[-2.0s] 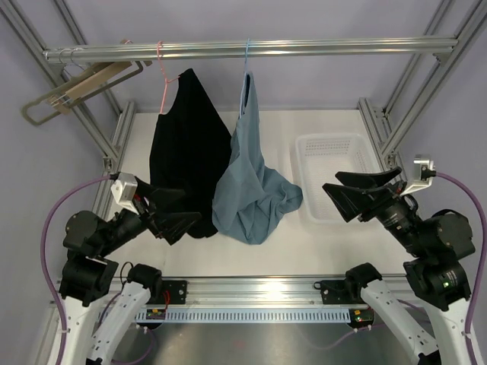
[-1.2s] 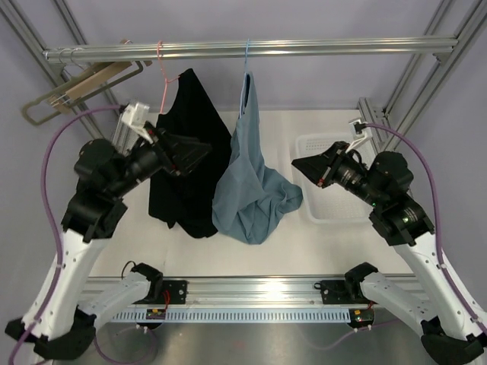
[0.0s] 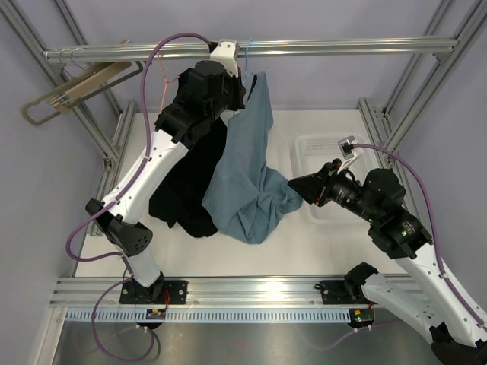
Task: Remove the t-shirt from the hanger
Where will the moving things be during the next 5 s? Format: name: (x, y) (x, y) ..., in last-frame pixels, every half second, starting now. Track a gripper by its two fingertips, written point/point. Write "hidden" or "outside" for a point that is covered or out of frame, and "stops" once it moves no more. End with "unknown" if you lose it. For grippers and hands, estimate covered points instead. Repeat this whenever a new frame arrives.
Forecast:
blue t-shirt: (249, 172) (247, 161) (236, 165) (232, 166) (235, 145) (237, 155) (249, 175) (255, 159) (320, 124) (343, 141) (336, 173)
blue hanger: (246, 95) (244, 87) (223, 110) (208, 123) (194, 109) (147, 165) (168, 185) (153, 208) (159, 208) (175, 200) (196, 178)
robot's left gripper: (243, 89)/(243, 89) (243, 79)/(244, 79) (219, 102)/(219, 102) (196, 108)/(196, 108) (178, 79)/(178, 79) (132, 159)/(132, 159) (158, 173)/(158, 173) (121, 199)/(121, 199) (146, 198)/(146, 198) (166, 189)/(166, 189) (188, 168)/(188, 168)
robot's right gripper: (289, 182)/(294, 179) (262, 194)/(279, 185) (215, 216)/(236, 197) (201, 235)/(201, 235) (207, 274)/(207, 274) (262, 185)/(262, 185) (247, 181)/(274, 166) (265, 115)/(265, 115) outside (355, 107)/(355, 107) (350, 174)/(355, 176)

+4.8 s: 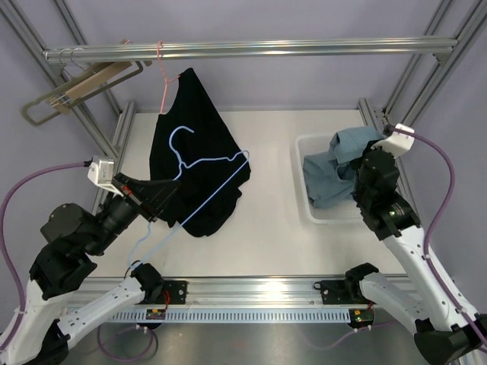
blue t-shirt: (340, 167) (331, 181) (328, 184) (328, 184) (332, 185) (336, 185) stops
blue hanger: (186, 195) (207, 159) (225, 140) (243, 125) (252, 112) (261, 97) (266, 84) (270, 79) (273, 93) (268, 95) (269, 94)
black t-shirt: (196, 161) (196, 161) (196, 161) (196, 161) (196, 161) (196, 161) (196, 161) (196, 161) (196, 161) (198, 154) (199, 148)
robot's left gripper: (179, 180)/(179, 180) (197, 145)/(197, 145) (244, 114)/(244, 114) (242, 111)/(242, 111) (243, 110)/(243, 110) (257, 89)/(257, 89) (262, 75)/(262, 75) (246, 101)/(267, 102) (147, 98)/(168, 95) (161, 102)/(172, 100) (158, 100)/(168, 99)
robot's right gripper: (367, 145)/(367, 145) (340, 164)/(366, 177) (342, 166)/(355, 171) (332, 173)/(332, 173) (354, 167)/(354, 167) (354, 153)/(379, 166) (338, 171)/(361, 178) (328, 173)/(349, 178) (298, 179)/(317, 178) (259, 200)/(279, 192) (234, 211)/(255, 198)

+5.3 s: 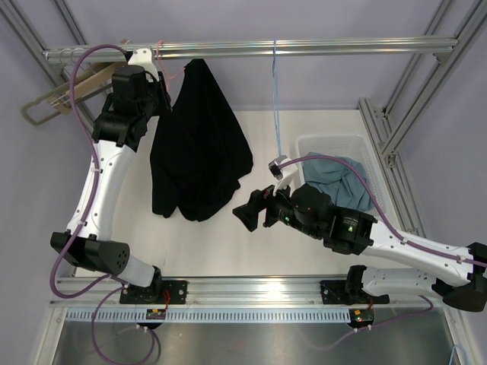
black t-shirt: (199, 148) (200, 152) (197, 148) (205, 171) (197, 164) (190, 176) (209, 177) (219, 189) (240, 189) (292, 169) (356, 147)
pink hanger: (176, 97) (167, 96) (169, 88) (186, 127) (161, 137) (161, 130) (153, 164) (150, 207) (146, 213) (135, 198) (134, 190)
robot's left gripper: (160, 98)/(168, 98) (166, 97)/(166, 97) (164, 87)/(164, 87) (183, 129)/(184, 129) (162, 134)/(162, 134) (159, 118)/(159, 118) (138, 163)/(138, 163) (139, 211)/(139, 211) (134, 226)/(134, 226) (129, 206)/(129, 206) (128, 187)/(128, 187)
robot's right gripper: (234, 209)/(255, 197) (232, 209)/(253, 196) (220, 208)/(242, 194) (182, 225)/(207, 205) (168, 235)/(168, 235) (172, 308)/(172, 308) (232, 233)/(232, 233) (241, 169)/(258, 158) (216, 180)/(216, 179) (286, 157)/(286, 157) (399, 74)/(399, 74)

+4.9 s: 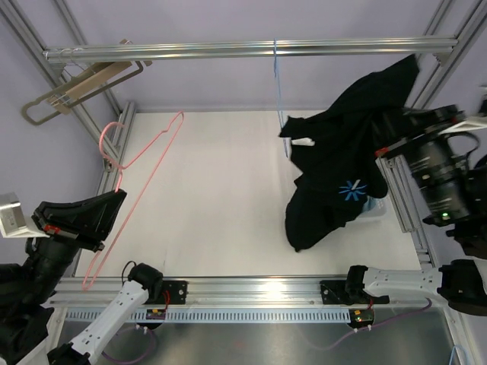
blue hanger: (280, 97) (269, 97) (277, 97) (273, 97) (276, 97) (280, 97) (268, 97) (271, 97) (276, 97) (269, 97) (268, 97)
black t-shirt: (346, 152) (384, 123) (361, 111) (340, 163) (338, 172) (335, 181) stops
pink hanger: (130, 190) (148, 192) (155, 191) (161, 184) (173, 157) (185, 130) (213, 91) (215, 93) (226, 94) (233, 95) (234, 96)
robot's left gripper: (122, 189)/(122, 189) (147, 184)/(148, 184) (155, 185)/(155, 185) (160, 180)/(161, 180) (175, 163)/(175, 163) (188, 123)/(188, 123) (216, 85)/(216, 85) (219, 88)/(219, 88) (217, 91)/(221, 90) (199, 104)/(219, 98) (163, 170)/(186, 179)
robot's right gripper: (366, 97)/(366, 97) (413, 27)/(414, 27) (430, 10)/(430, 10) (353, 153)/(353, 153) (335, 183)/(354, 197) (356, 181)/(356, 181) (343, 188)/(343, 188) (337, 189)/(337, 189) (332, 187)/(332, 187) (332, 187)/(332, 187) (335, 182)/(356, 178)

